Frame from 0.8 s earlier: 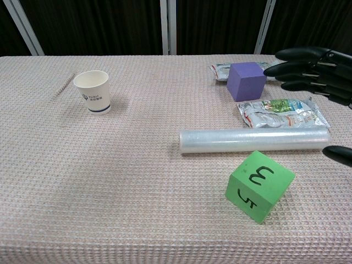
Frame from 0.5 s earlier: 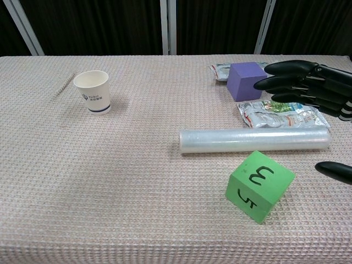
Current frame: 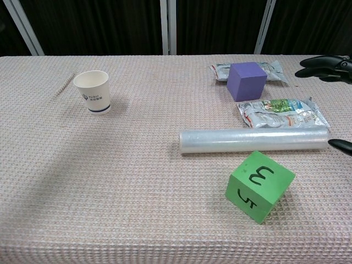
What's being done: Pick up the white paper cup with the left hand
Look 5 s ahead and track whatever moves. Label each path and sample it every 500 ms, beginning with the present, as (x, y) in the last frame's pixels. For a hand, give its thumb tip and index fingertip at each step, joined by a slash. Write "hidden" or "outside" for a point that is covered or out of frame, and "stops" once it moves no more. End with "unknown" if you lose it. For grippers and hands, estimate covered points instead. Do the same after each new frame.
white paper cup: (94, 92) (94, 92) (94, 92) (95, 90) (100, 86) (84, 98) (76, 102) (76, 101) (82, 96) (82, 93) (73, 95)
left robot hand: outside outside (88, 97)/(105, 66) (100, 98)/(107, 79) (104, 90)/(103, 69) (76, 105)/(87, 77) (69, 113)/(88, 83) (80, 113)/(96, 91) (94, 103)/(102, 83) (93, 93)/(94, 74) (71, 92)/(69, 67)

